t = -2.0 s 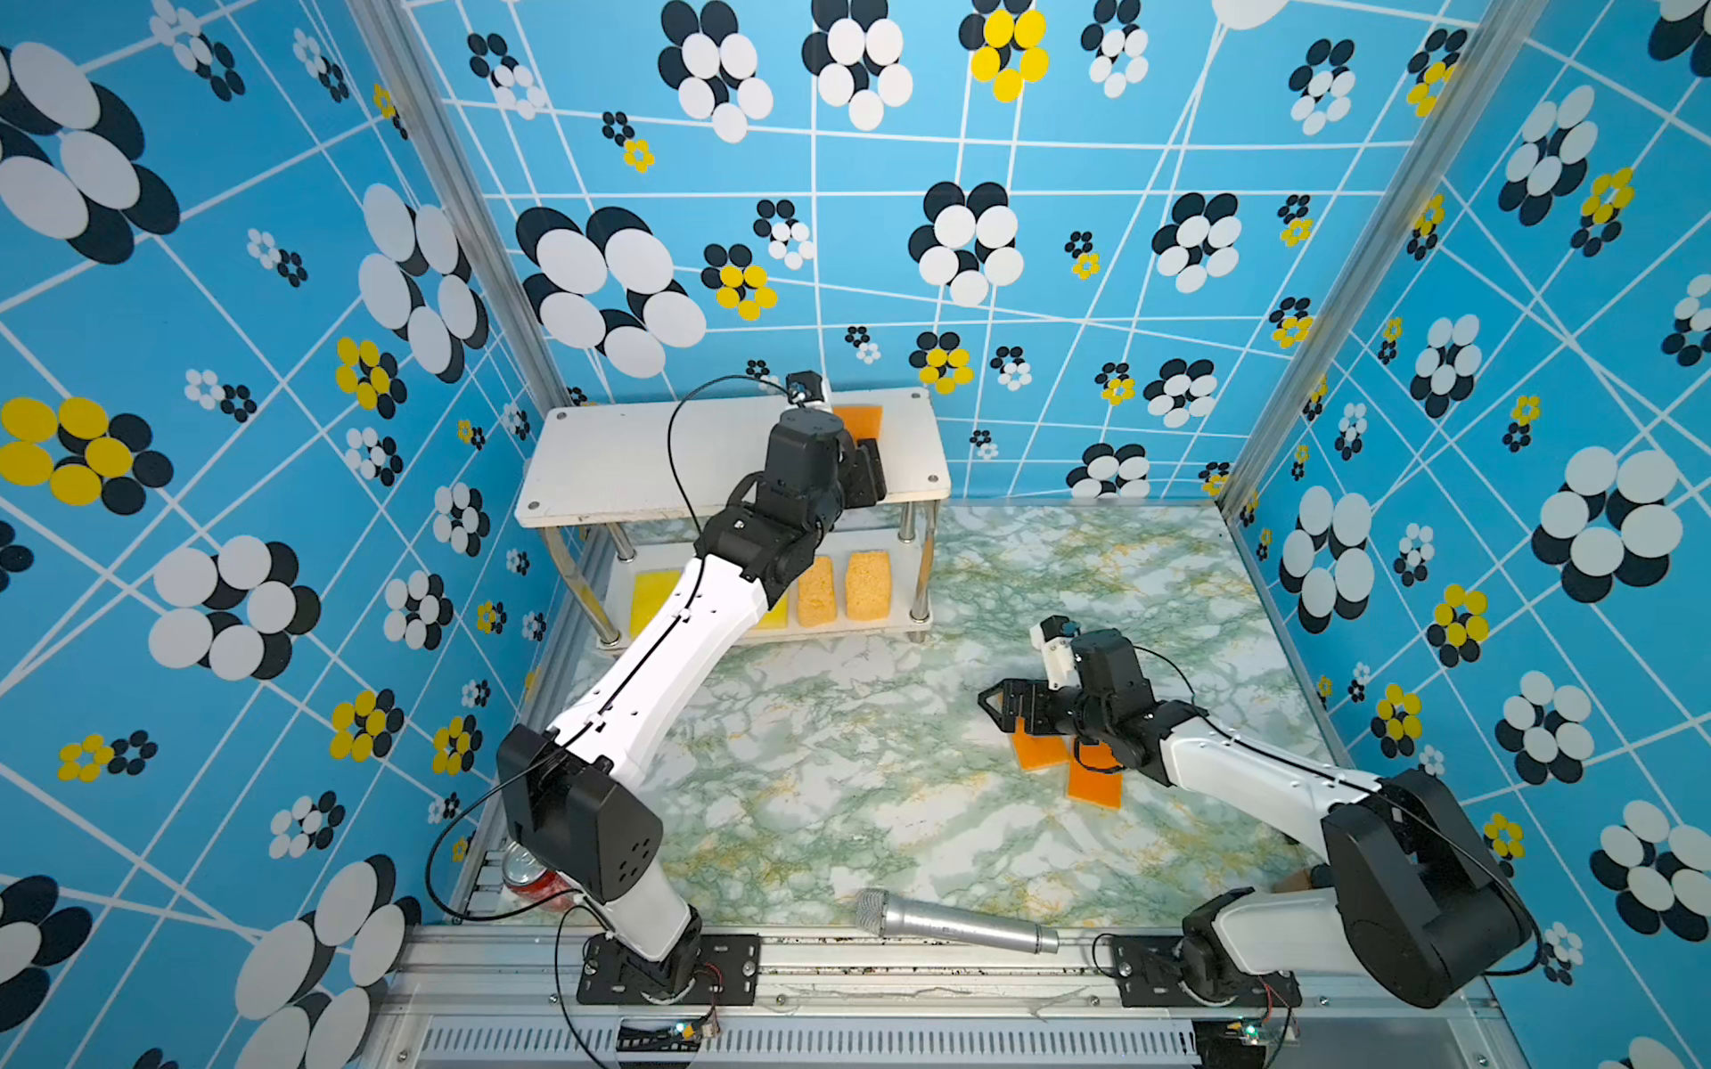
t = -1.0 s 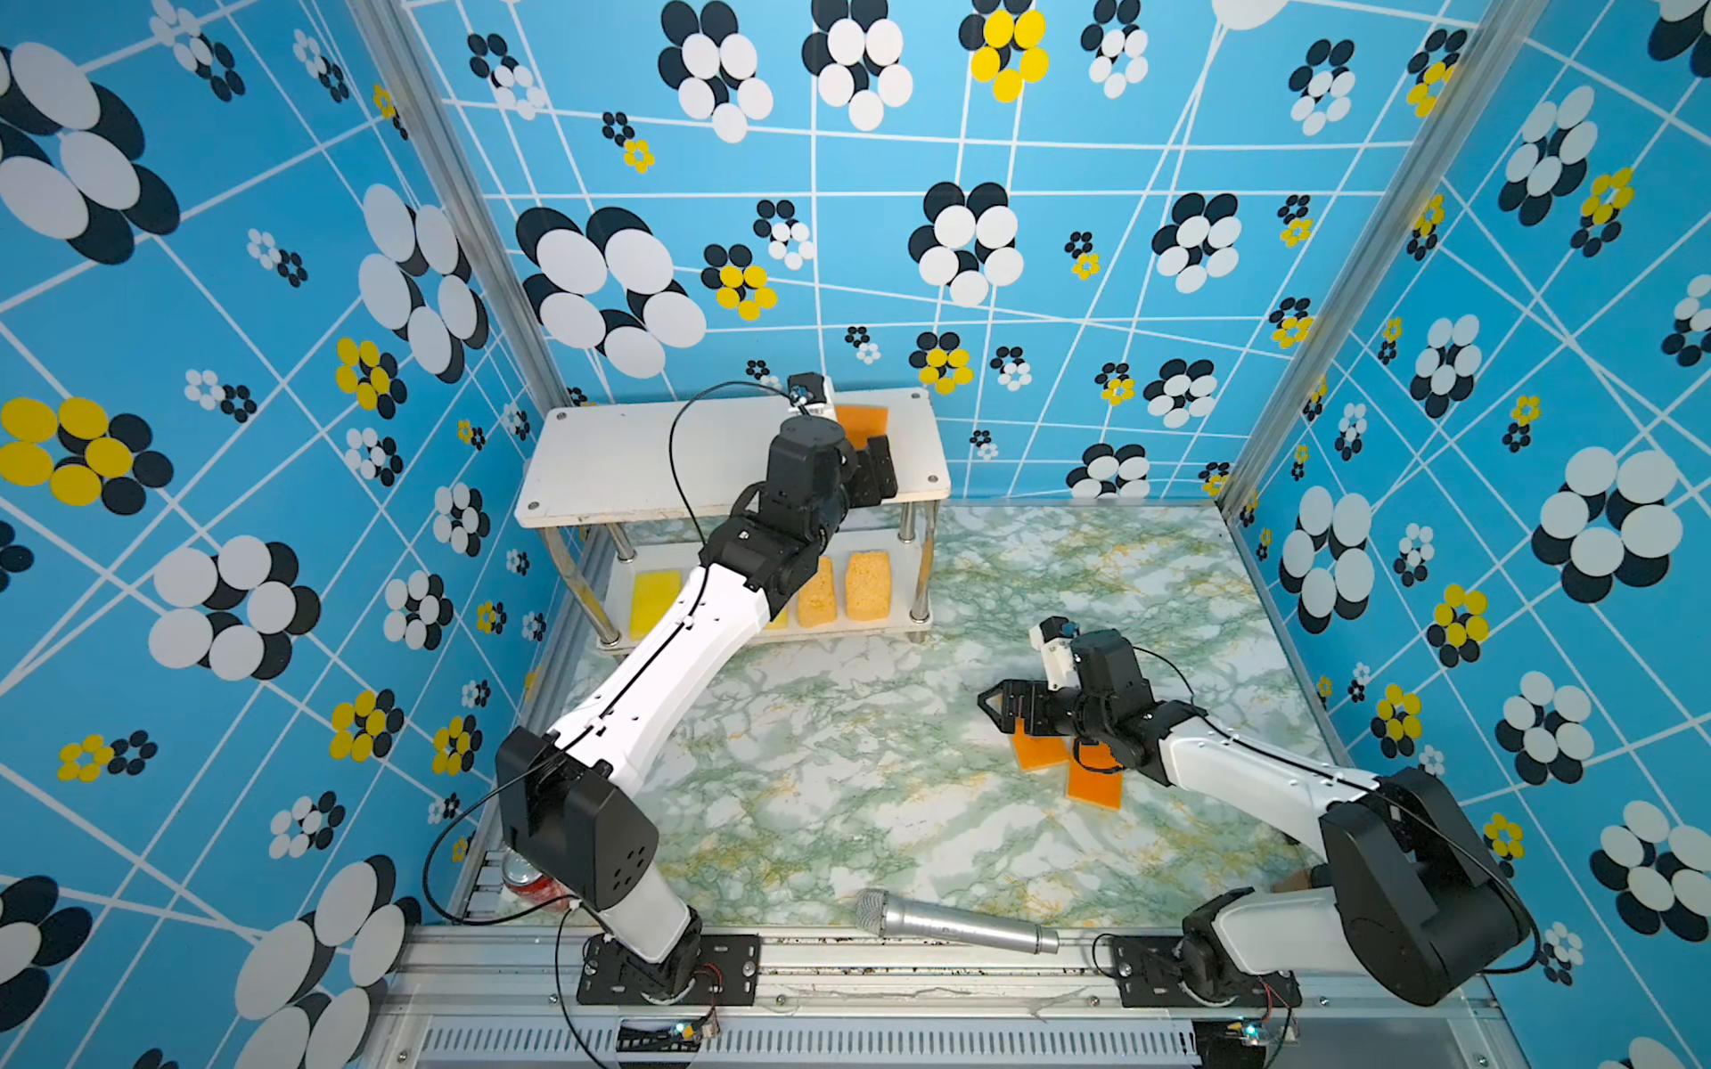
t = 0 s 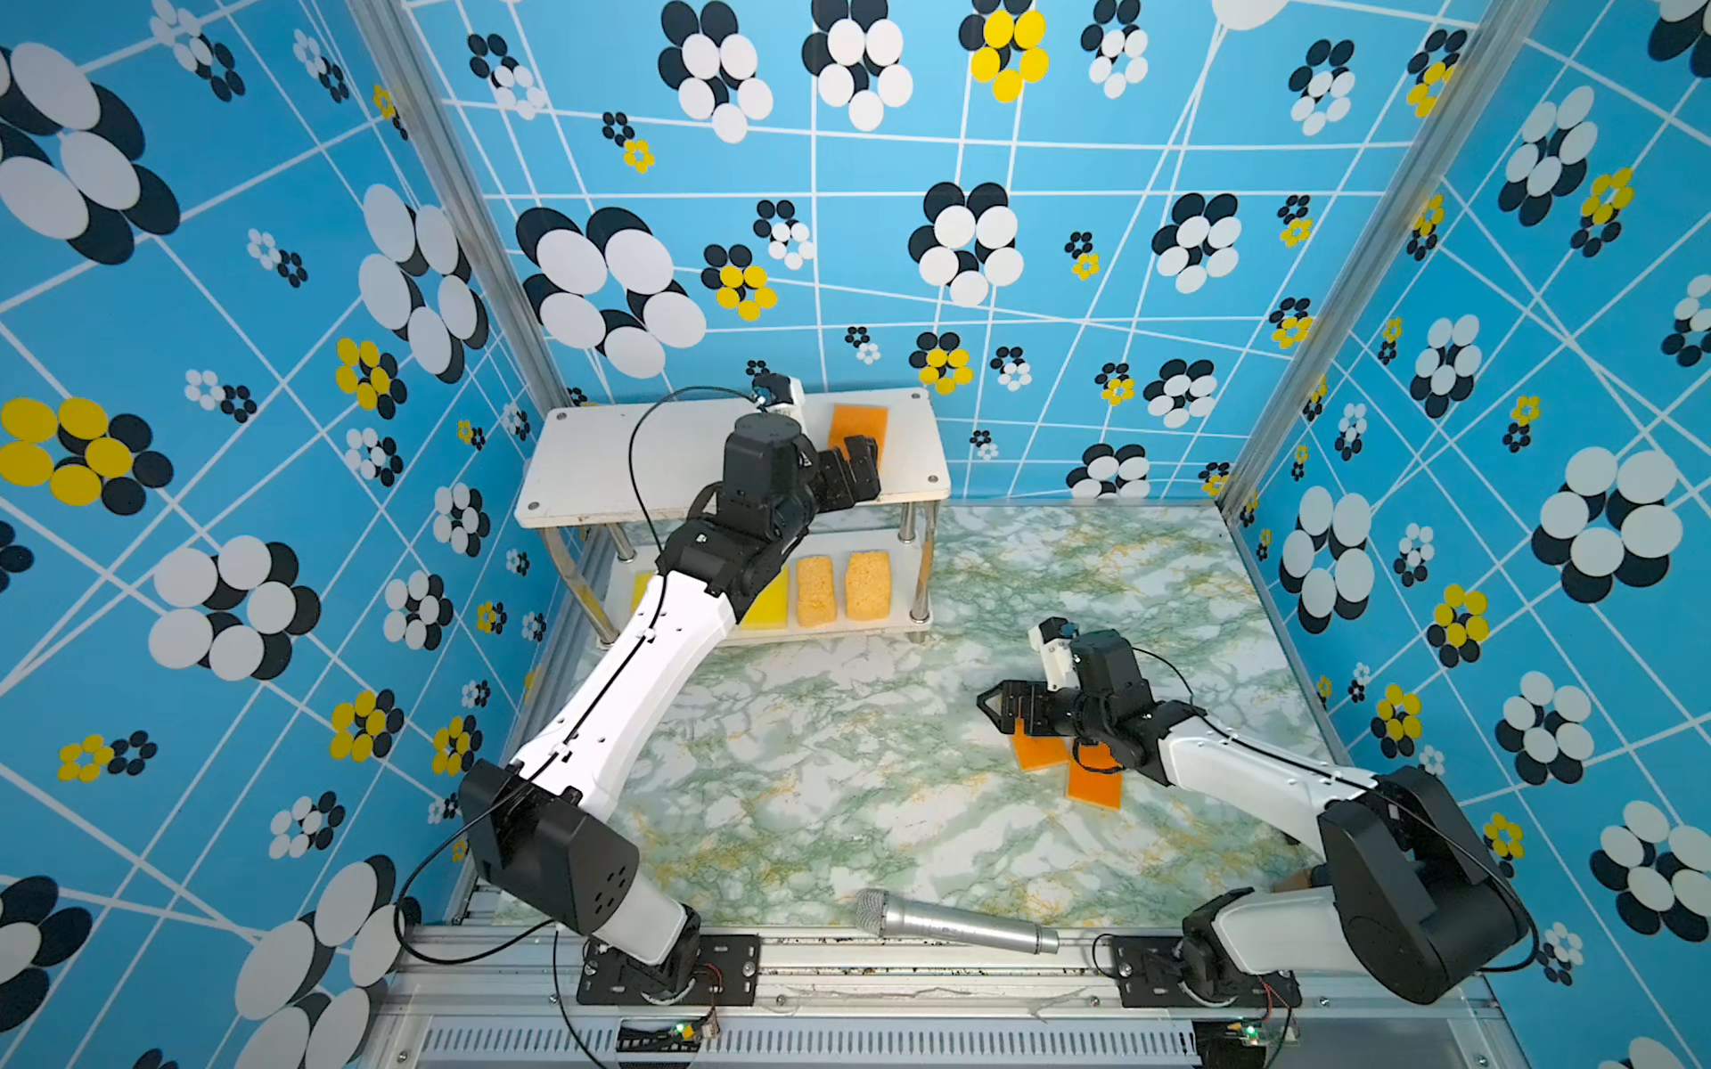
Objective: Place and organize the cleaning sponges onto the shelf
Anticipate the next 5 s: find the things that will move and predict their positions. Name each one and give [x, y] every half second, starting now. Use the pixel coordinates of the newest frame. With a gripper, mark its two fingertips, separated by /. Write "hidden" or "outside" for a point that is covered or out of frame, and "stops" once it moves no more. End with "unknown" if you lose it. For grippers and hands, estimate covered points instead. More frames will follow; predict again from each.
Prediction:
orange sponge: [1035, 732] [1035, 732] [1035, 732] [1035, 732] [1035, 732] [1035, 732] [1035, 730] [984, 727] stops
robot's left gripper: [805, 458]/[873, 444] [815, 465]/[883, 452] [825, 464]/[892, 452] [831, 466]/[896, 454] [801, 457]/[872, 446] [814, 517]/[884, 517] [846, 614]/[910, 624] [847, 650]/[910, 661] [863, 709]/[924, 728] [886, 736]/[945, 763] [903, 735]/[963, 764]
robot's right gripper: [979, 701]/[1028, 702] [979, 702]/[1028, 704] [977, 704]/[1026, 706] [977, 704]/[1026, 706] [984, 687]/[1034, 688] [1000, 696]/[1057, 700] [997, 720]/[1054, 726] [960, 726]/[1009, 734] [955, 722]/[999, 732] [1022, 683]/[1071, 692] [1031, 688]/[1083, 699]

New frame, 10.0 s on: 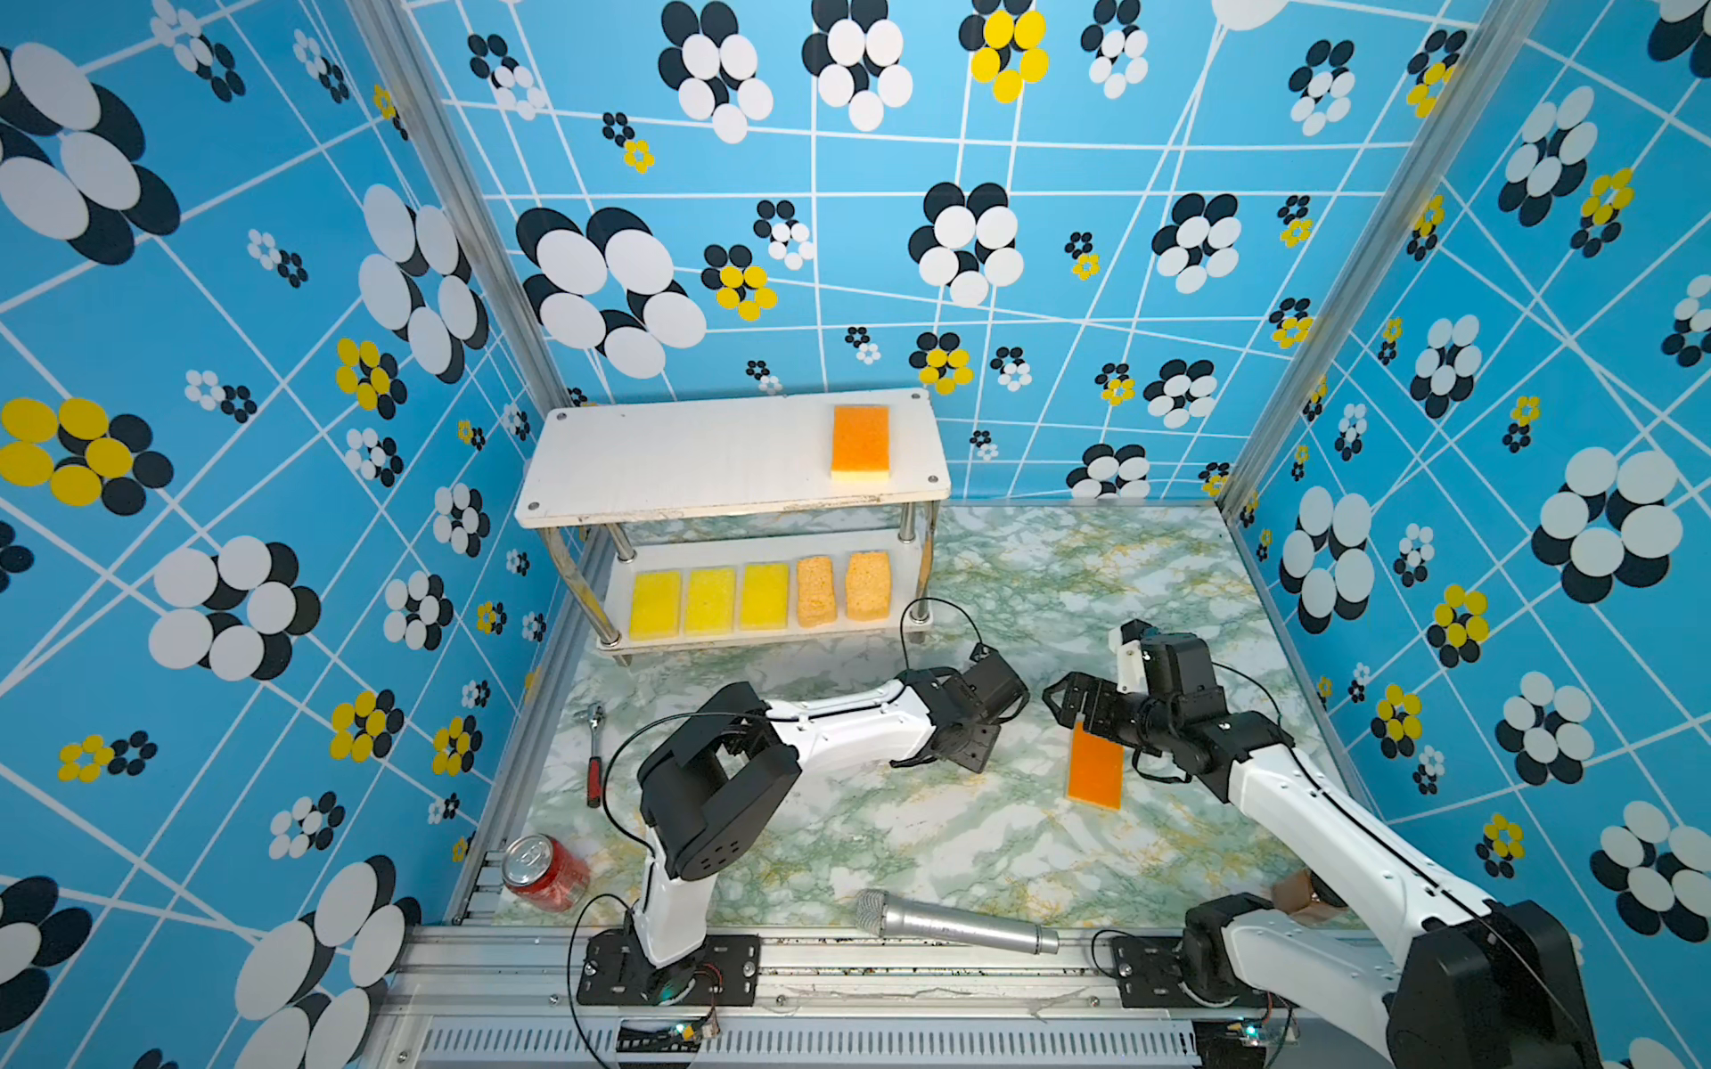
orange sponge: hidden hidden [925, 562] [818, 473] [755, 421] [757, 424] [759, 428] [770, 428] [775, 449] stops
robot's left gripper: [937, 723]/[978, 743] [938, 682]/[978, 705] [883, 577]/[930, 596] [784, 478]/[838, 484] [722, 448]/[776, 443] [721, 465]/[770, 457] [735, 470]/[782, 463] [745, 467]/[794, 461] [742, 468]/[797, 461] [744, 469]/[801, 462] [737, 466]/[811, 457]

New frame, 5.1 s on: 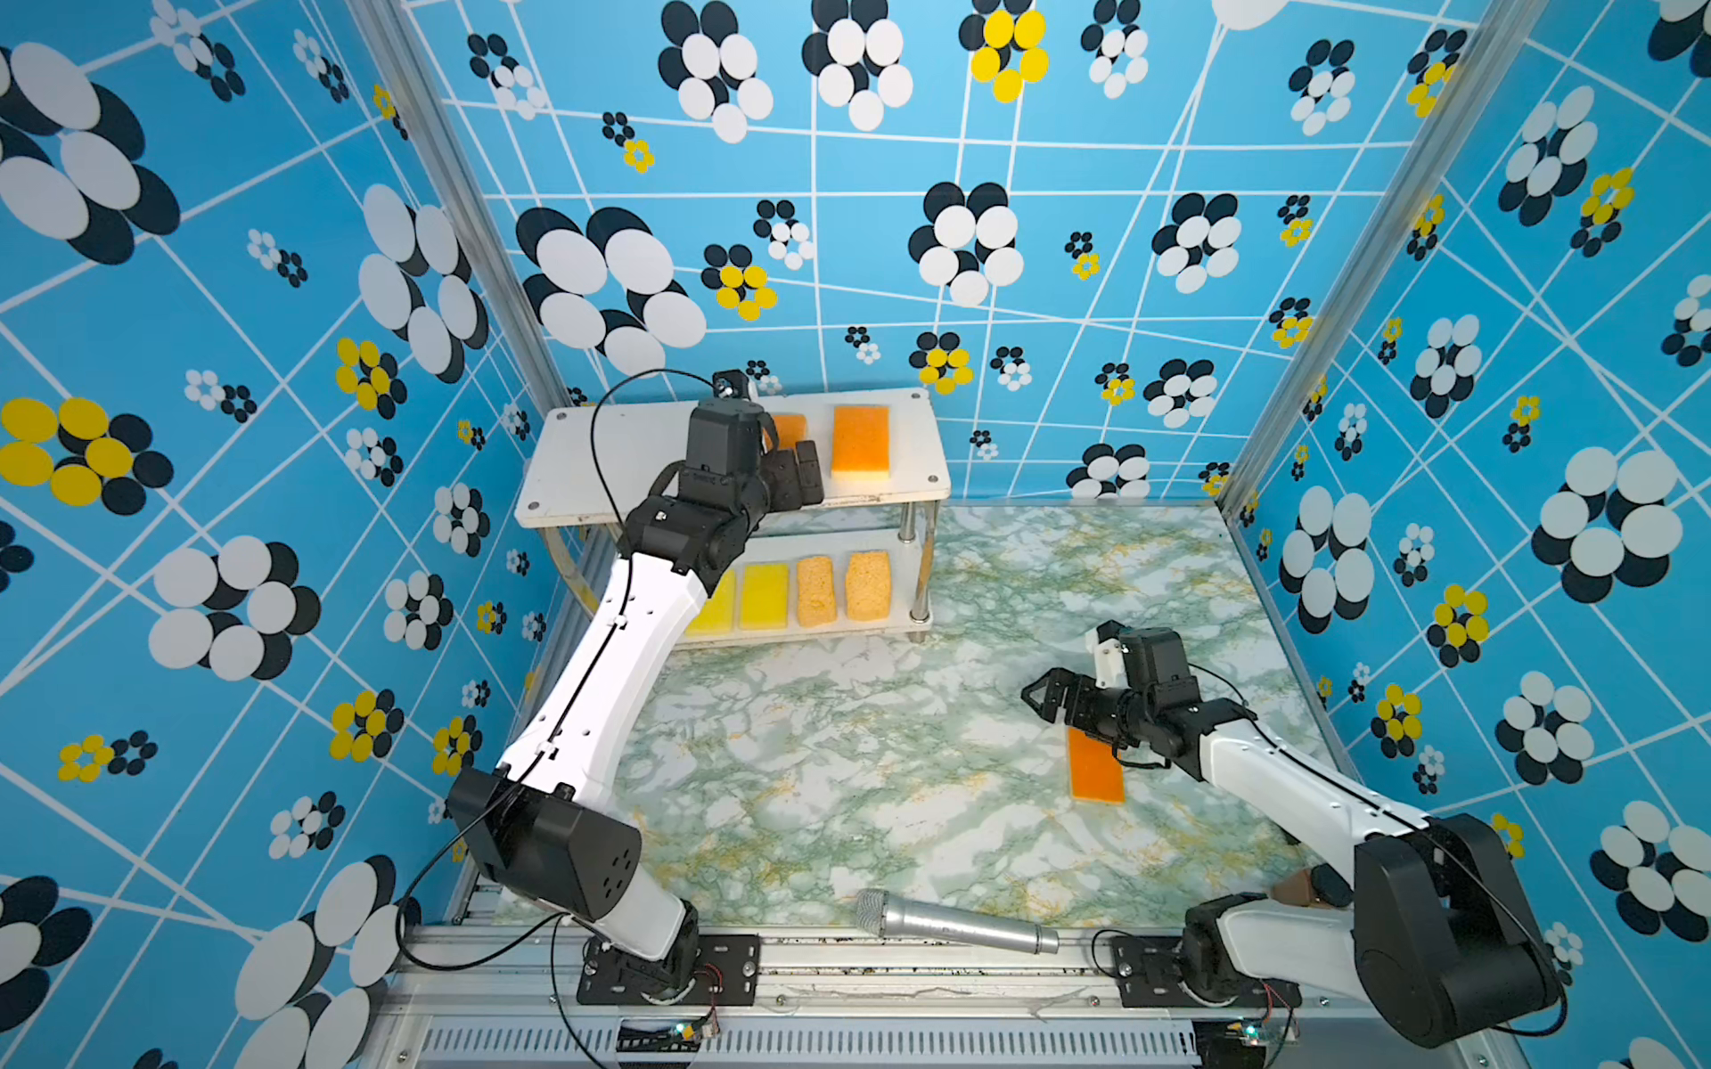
orange sponge: [1096, 759] [1096, 759] [1096, 759] [1096, 759] [1096, 759] [1096, 759] [1073, 748] [1017, 716] [995, 699] stops
robot's left gripper: [736, 466]/[810, 457] [724, 464]/[801, 453] [718, 475]/[799, 470] [797, 554]/[865, 564] [843, 638]/[903, 655] [858, 664]/[915, 678] [867, 676]/[924, 692] [872, 680]/[929, 697] [890, 697]/[944, 720] [929, 693]/[975, 734] [952, 680]/[992, 728]
robot's right gripper: [1024, 694]/[1073, 714] [1031, 694]/[1082, 714] [1065, 703]/[1126, 724] [1079, 726]/[1144, 748] [1074, 744]/[1138, 767] [1067, 753]/[1130, 777] [1040, 746]/[1100, 767] [974, 708]/[1018, 731] [980, 706]/[1027, 726] [1052, 696]/[1102, 720] [1056, 703]/[1106, 729]

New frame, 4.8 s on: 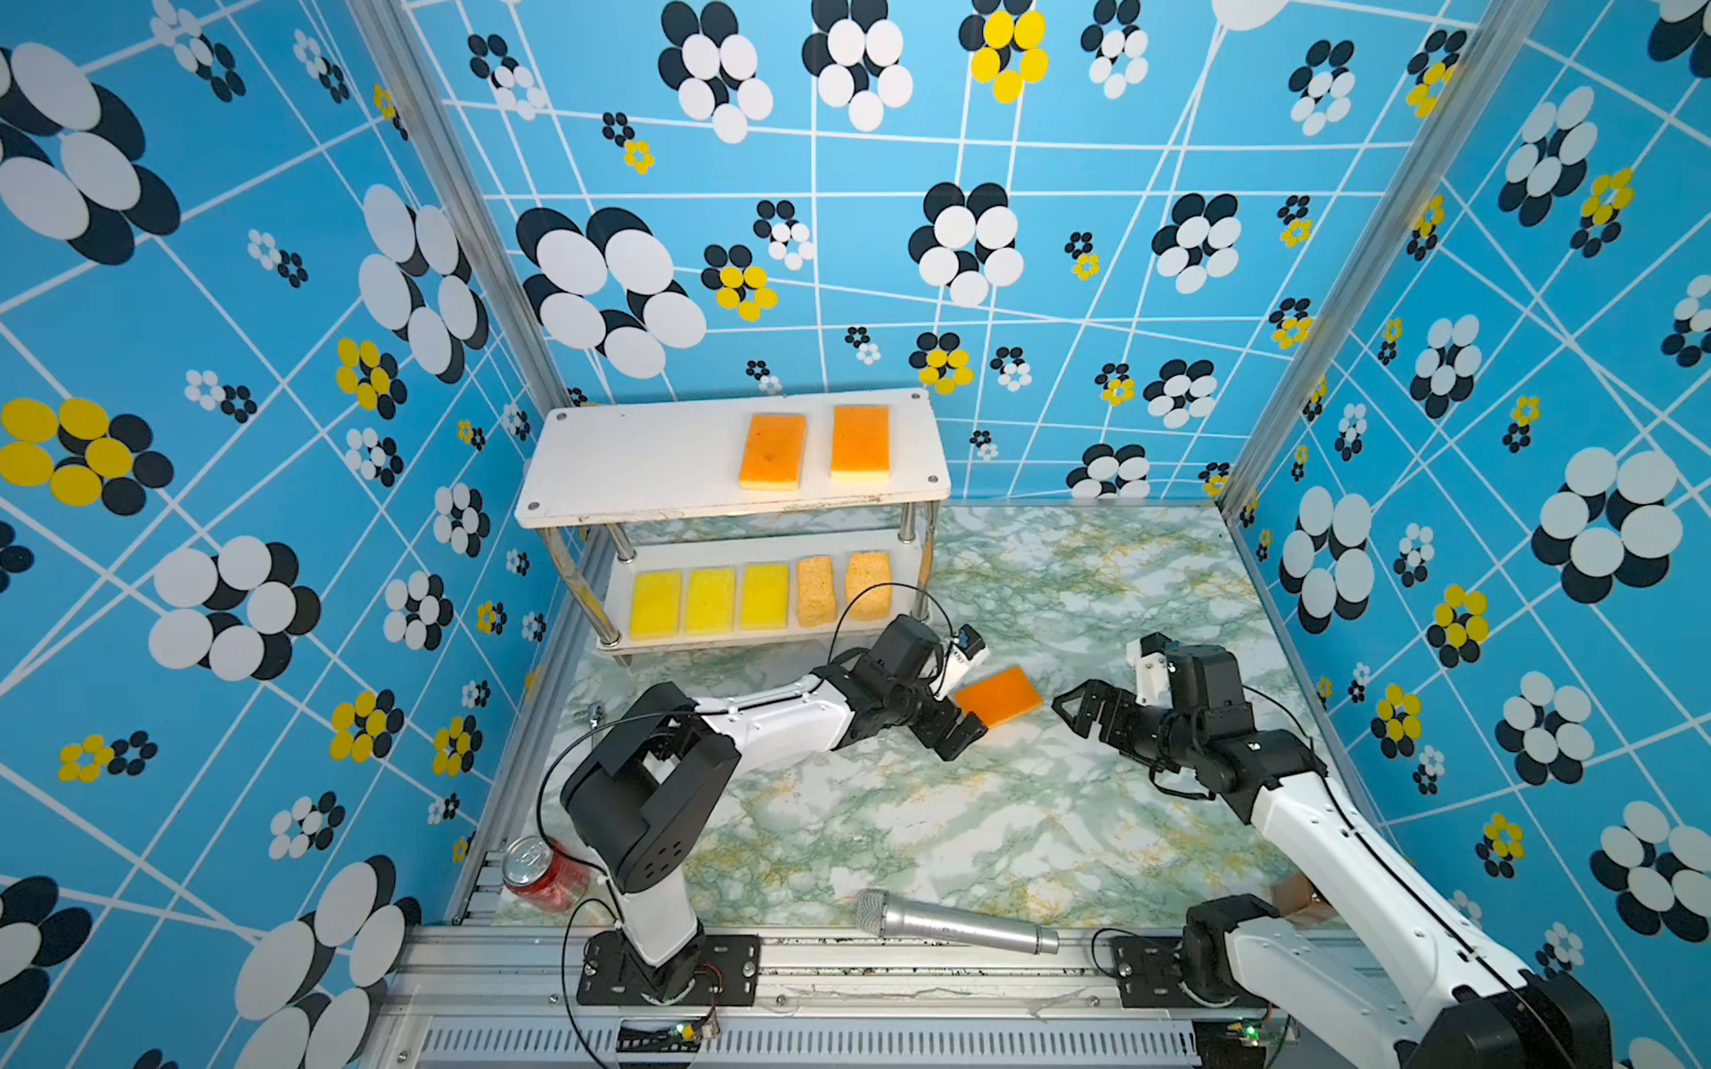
robot's left gripper: [943, 685]/[985, 731] [954, 687]/[992, 735] [959, 694]/[995, 744] [961, 689]/[997, 740] [963, 687]/[997, 740] [961, 680]/[989, 734] [971, 688]/[992, 744] [973, 687]/[992, 743] [980, 678]/[995, 736] stops

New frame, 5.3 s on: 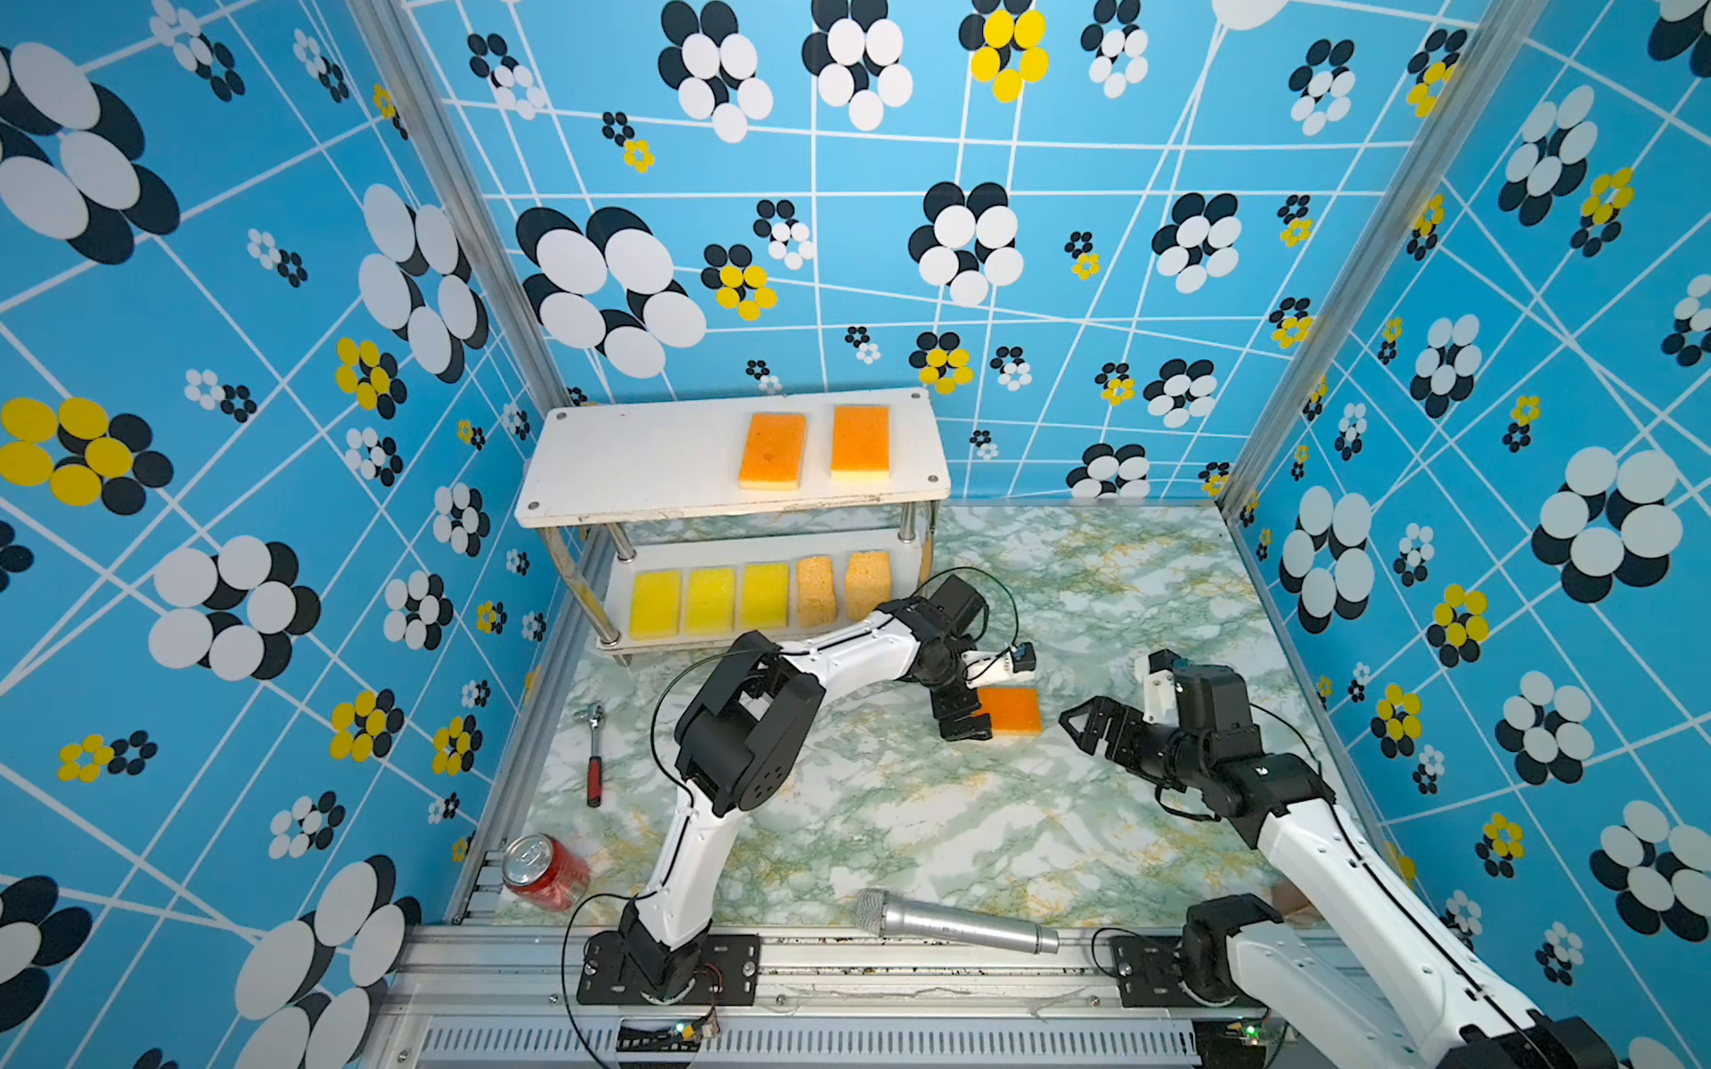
orange sponge: [1000, 708] [1000, 708] [1000, 708] [1000, 708] [1000, 708] [1000, 704] [998, 692] [989, 651] [957, 603] [812, 518] [644, 425]
robot's left gripper: [978, 680]/[989, 737] [976, 685]/[987, 740] [970, 685]/[982, 741] [974, 679]/[986, 737] [976, 685]/[986, 730] [975, 692]/[986, 724] [968, 693]/[980, 723] [959, 649]/[980, 680] [911, 608]/[944, 646] [753, 491]/[811, 517] [602, 467]/[670, 465]

